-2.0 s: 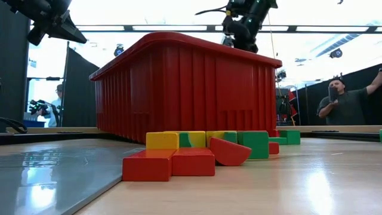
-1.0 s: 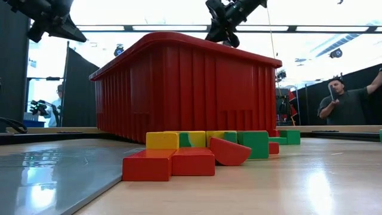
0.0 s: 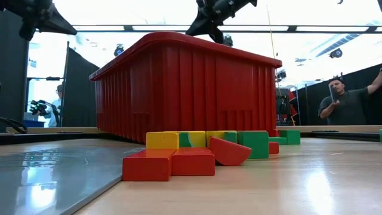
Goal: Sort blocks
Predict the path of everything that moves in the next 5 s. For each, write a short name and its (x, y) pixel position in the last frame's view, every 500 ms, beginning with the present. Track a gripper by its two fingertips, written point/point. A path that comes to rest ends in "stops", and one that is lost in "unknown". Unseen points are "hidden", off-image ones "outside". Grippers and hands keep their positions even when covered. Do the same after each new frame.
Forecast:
flat gray panel: (51, 173) (51, 173) (51, 173) (51, 173) (52, 173) (53, 173) (60, 174) stops
red rectangular block: (149, 165) (149, 165) (149, 165) (149, 166) (151, 166) (152, 166) (163, 166) (167, 167) stops
red rectangular block: (193, 162) (193, 162) (193, 162) (194, 162) (195, 162) (196, 162) (209, 162) (213, 162) stops
yellow cube block: (162, 146) (162, 146) (162, 146) (163, 146) (164, 146) (165, 146) (178, 146) (181, 146) stops
yellow and green block: (188, 144) (188, 144) (188, 144) (189, 144) (190, 144) (191, 144) (203, 144) (207, 144) stops
yellow and green block: (221, 144) (221, 144) (221, 144) (222, 144) (224, 144) (225, 144) (238, 144) (242, 144) stops
red half-round block: (229, 152) (229, 152) (229, 152) (230, 152) (231, 152) (232, 152) (245, 152) (249, 152) stops
green cube block: (253, 145) (253, 145) (253, 145) (254, 145) (255, 145) (257, 145) (269, 145) (273, 145) stops
flat red block: (272, 148) (272, 148) (272, 148) (272, 148) (273, 148) (275, 148) (287, 148) (293, 148) (296, 148) stops
red cube block: hidden hidden hidden hidden hidden hidden hidden (286, 139) (294, 139) (298, 138) (301, 138)
flat green block: (277, 141) (277, 141) (277, 141) (278, 141) (279, 141) (280, 141) (292, 141) (303, 140) (316, 139) (321, 139) (324, 139)
green cube block: (290, 137) (290, 137) (290, 137) (291, 137) (292, 137) (293, 137) (304, 137) (316, 137) (334, 136) (342, 136) (347, 136)
left gripper: (75, 35)/(77, 32) (79, 32)/(81, 30) (83, 30)/(84, 28) (88, 30)/(90, 28) (94, 31)/(96, 29) (100, 32)/(101, 30) stops
right gripper: (184, 34)/(187, 35) (193, 43)/(203, 45) (202, 51)/(218, 55) (215, 59)/(230, 62) (230, 66)/(240, 68) (245, 74)/(250, 74) (257, 77)/(260, 77) (263, 78)/(266, 78) (267, 76)/(270, 76) (259, 66)/(266, 66) (248, 54)/(259, 54)

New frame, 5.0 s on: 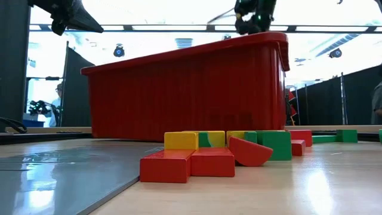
right gripper: (248, 54)/(259, 54) (240, 53)/(254, 53) (229, 50)/(246, 50) (229, 55)/(247, 55) (230, 59)/(247, 59) (231, 61)/(249, 61) (229, 64)/(247, 64) (229, 67)/(246, 67) (229, 72)/(245, 72) (234, 76)/(245, 76) (239, 76)/(244, 76)

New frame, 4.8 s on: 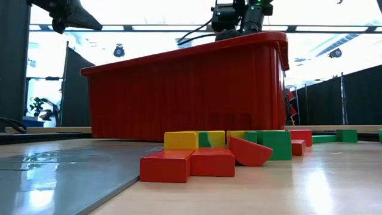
gray slotted divider: hidden hidden (215, 87) (214, 83) (213, 75) (212, 68) (207, 61) (202, 56) (199, 52) (202, 55) (202, 55)
left gripper: (100, 30)/(102, 27) (100, 30)/(102, 27) (100, 30)/(102, 27) (101, 29)/(103, 26) (103, 24)/(105, 22) outside outside outside (144, 16)/(146, 14) (146, 23)/(148, 21) (146, 27)/(149, 25)
right gripper: (240, 80)/(245, 80) (238, 70)/(242, 69) (236, 56)/(240, 55) (234, 45)/(238, 43) (233, 35)/(237, 32) (233, 25)/(237, 23) (231, 18)/(235, 16) (229, 12)/(233, 10) (228, 7)/(232, 5) stops

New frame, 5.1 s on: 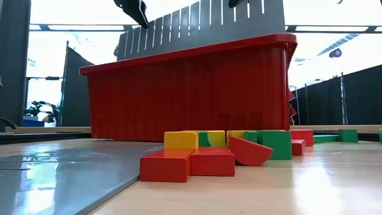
gray slotted divider: (202, 56) (206, 56) (203, 56) (202, 56) (201, 56) (205, 58) (208, 60) (208, 60) (207, 61) (206, 63) (204, 63)
left gripper: (146, 29)/(149, 26) (143, 34)/(146, 32) (146, 26)/(148, 23) (149, 21)/(151, 19) (150, 20)/(153, 17) (153, 24)/(156, 21) (154, 28)/(157, 25) (153, 29)/(156, 27) (152, 30)/(155, 28) stops
right gripper: (230, 8)/(235, 6) (232, 5)/(236, 4) (233, 13)/(237, 10) (234, 16)/(238, 13) (237, 16)/(241, 14) (239, 12)/(243, 10) (239, 10)/(242, 7) (238, 10)/(241, 7) (238, 11)/(241, 9) (238, 16)/(241, 14) (236, 19)/(240, 16)

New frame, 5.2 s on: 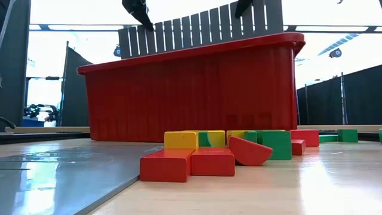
right gripper: (236, 19)/(239, 16) (235, 19)/(238, 16) (235, 19)/(238, 17) (234, 19)/(237, 16) (232, 17)/(235, 15) (234, 19)/(238, 16) (235, 19)/(238, 17) (236, 20)/(240, 17) (238, 24)/(242, 21) (240, 24)/(245, 22) (236, 23)/(249, 22)

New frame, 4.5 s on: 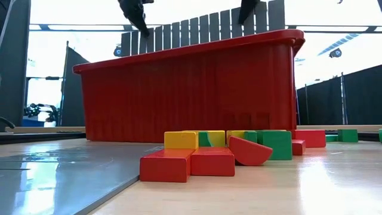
left gripper: (147, 38)/(150, 35) (147, 38)/(150, 36) (147, 39)/(150, 37) (152, 35)/(155, 32) (154, 28)/(156, 26) (154, 22)/(157, 20) outside outside outside outside (143, 2)/(145, 0)
right gripper: (240, 24)/(245, 22) (236, 23)/(249, 22) (231, 22)/(253, 22) (229, 20)/(252, 20) (219, 14)/(237, 16) (215, 12)/(222, 13) outside outside outside outside outside

